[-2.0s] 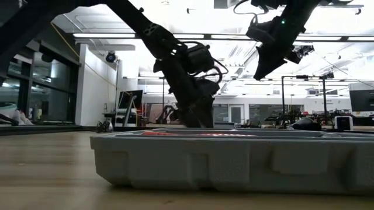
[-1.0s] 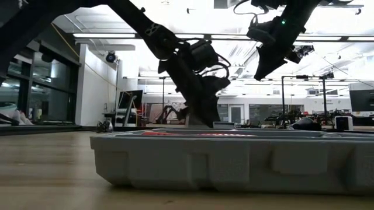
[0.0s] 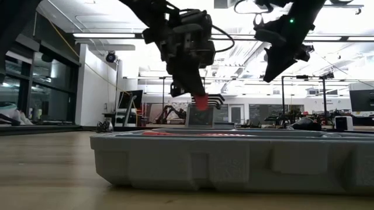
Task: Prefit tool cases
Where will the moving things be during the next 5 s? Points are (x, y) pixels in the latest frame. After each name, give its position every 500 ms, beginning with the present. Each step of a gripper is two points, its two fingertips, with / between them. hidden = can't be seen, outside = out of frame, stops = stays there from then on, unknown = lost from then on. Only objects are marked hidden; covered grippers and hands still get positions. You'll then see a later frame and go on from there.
gray plastic tool case: (238, 160) (238, 160) (238, 160) (238, 160) (238, 160) (242, 160) (243, 160) (244, 160) (244, 161) (247, 162) (253, 162)
hex key set in red holder: (205, 101) (260, 120) (272, 123) (280, 125) (281, 127) hidden hidden hidden hidden hidden (236, 129)
robot's left gripper: (202, 96)/(202, 96) (213, 100)/(213, 100) (214, 103)/(214, 103) (212, 104)/(212, 104) (210, 109)/(212, 101) (210, 111)/(212, 102) (214, 109)/(216, 100) (224, 104)/(227, 95) (197, 137)/(200, 130) (206, 135)/(209, 128) (216, 129)/(220, 121)
robot's right gripper: (267, 81)/(267, 81) (269, 78)/(269, 78) (279, 103)/(279, 103) (291, 103)/(288, 105) (295, 134)/(286, 134) (272, 135)/(271, 135) (251, 124)/(251, 124) (284, 122)/(284, 122) (284, 141)/(284, 141) (244, 137)/(244, 137) (232, 128)/(232, 128)

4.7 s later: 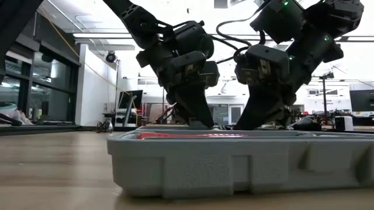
gray plastic tool case: (251, 162) (254, 162) (256, 162) (256, 162) (276, 159) (293, 152) (282, 152) (266, 155) (249, 157) (266, 156) (266, 156)
hex key set in red holder: (233, 129) (238, 128) (240, 128) (241, 128) (231, 125) (225, 126) (230, 126) (236, 126) (243, 126) (237, 125) (238, 125)
robot's left gripper: (210, 133)/(213, 125) (216, 129)/(220, 120) (216, 129)/(220, 121) (212, 145)/(217, 137) (213, 148)/(218, 140) (212, 146)/(217, 136) (216, 143)/(218, 140) (218, 143)/(223, 136) (218, 143)/(223, 135) (214, 145)/(220, 137) (215, 145)/(221, 137)
robot's right gripper: (238, 132)/(238, 132) (229, 117)/(229, 117) (261, 130)/(261, 130) (254, 131)/(254, 131) (247, 138)/(247, 138) (229, 126)/(229, 126) (229, 125)/(229, 125) (231, 125)/(231, 125) (251, 121)/(251, 122) (233, 111)/(231, 115) (246, 123)/(243, 127)

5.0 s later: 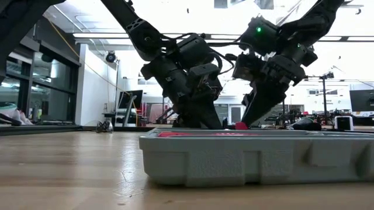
gray plastic tool case: (266, 156) (260, 157) (254, 157) (250, 156) stops
hex key set in red holder: (238, 125) (236, 108) (234, 90) (223, 68) (214, 63) (207, 64) (201, 70) (196, 76) (176, 99) (182, 112) (187, 117)
robot's left gripper: (215, 145)/(221, 137) (215, 145)/(221, 137) (215, 145)/(221, 138) (217, 125)/(222, 115) (203, 100)/(207, 87) (206, 89)/(210, 73) (194, 86)/(200, 70) (161, 104)/(169, 90) (154, 113)/(158, 102) (156, 112)/(160, 100) (162, 131)/(166, 119)
robot's right gripper: (246, 123)/(243, 127) (243, 130)/(242, 131) (234, 92)/(234, 92) (226, 64)/(226, 64) (224, 51)/(224, 51) (216, 58)/(216, 58) (219, 43)/(219, 43) (207, 75)/(207, 75) (180, 96)/(180, 96) (193, 107)/(193, 107) (197, 114)/(197, 114)

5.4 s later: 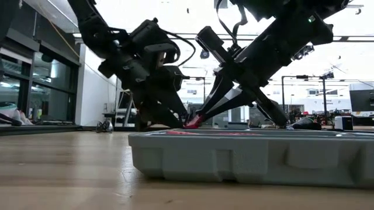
gray plastic tool case: (257, 156) (259, 156) (259, 156) (259, 156) (259, 156) (258, 155) (256, 158) (256, 158) (255, 158) (248, 153) (220, 139)
hex key set in red holder: (192, 121) (211, 93) (238, 97) (254, 100) (256, 98) (257, 96) (260, 98) (261, 99) (262, 100) (260, 99) (248, 94)
robot's left gripper: (181, 127)/(185, 115) (182, 115)/(185, 105) (205, 107)/(203, 102) (224, 117)/(222, 109) (231, 122)/(230, 114) (238, 127)/(237, 118) (238, 123)/(238, 123) (220, 124)/(220, 122) (239, 131)/(239, 117) (232, 139)/(232, 139) (186, 131)/(186, 131)
robot's right gripper: (200, 117)/(200, 117) (221, 87)/(221, 87) (264, 92)/(264, 92) (269, 93)/(269, 93) (273, 89)/(273, 89) (273, 87)/(273, 87) (274, 88)/(274, 88) (277, 92)/(277, 92) (277, 92)/(277, 92) (275, 90)/(275, 90) (261, 87)/(261, 87)

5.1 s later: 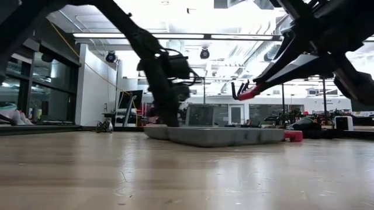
gray plastic tool case: (214, 136) (183, 139) (214, 139) (205, 142) (196, 145) (187, 148) (186, 144) (200, 144) (225, 147) (271, 149) (285, 147)
hex key set in red holder: (246, 93) (234, 93) (204, 83) (216, 73) (227, 63) (239, 52) (251, 57) (230, 70) (188, 88) (176, 104) (199, 112)
robot's left gripper: (176, 133)/(176, 133) (141, 129)/(141, 129) (159, 115)/(159, 115) (139, 131)/(142, 127) (135, 104)/(135, 98) (184, 134)/(184, 134) (153, 136)/(153, 136) (161, 95)/(161, 95) (84, 113)/(84, 113) (136, 132)/(136, 132) (165, 124)/(165, 124)
robot's right gripper: (259, 86)/(259, 86) (245, 87)/(245, 87) (216, 76)/(216, 76) (223, 74)/(223, 74) (242, 63)/(242, 63) (254, 45)/(254, 45) (273, 51)/(273, 51) (268, 51)/(268, 51) (203, 74)/(203, 74) (183, 97)/(183, 97) (220, 100)/(220, 100)

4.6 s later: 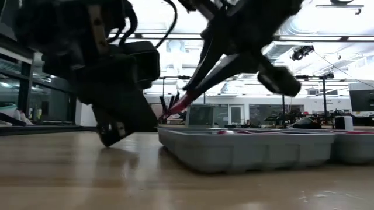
hex key set in red holder: (175, 107) (205, 113) (202, 125) (199, 127) (196, 126) (194, 126) (191, 126) (193, 127) (196, 128) (205, 129) (221, 129)
robot's left gripper: (152, 128)/(152, 128) (165, 123)/(165, 123) (173, 70)/(173, 70) (168, 85)/(168, 85) (163, 96)/(163, 96) (162, 98)/(162, 98) (159, 102)/(159, 102) (158, 103)/(158, 103) (154, 109)/(154, 109) (153, 111)/(153, 111) (152, 113)/(152, 113)
robot's right gripper: (190, 96)/(190, 96) (218, 103)/(218, 103) (212, 121)/(212, 121) (206, 124)/(206, 124) (199, 122)/(203, 124) (183, 135)/(187, 139) (184, 137)/(194, 145) (176, 131)/(196, 148) (175, 134)/(195, 149) (195, 146)/(216, 158) (209, 143)/(229, 151)

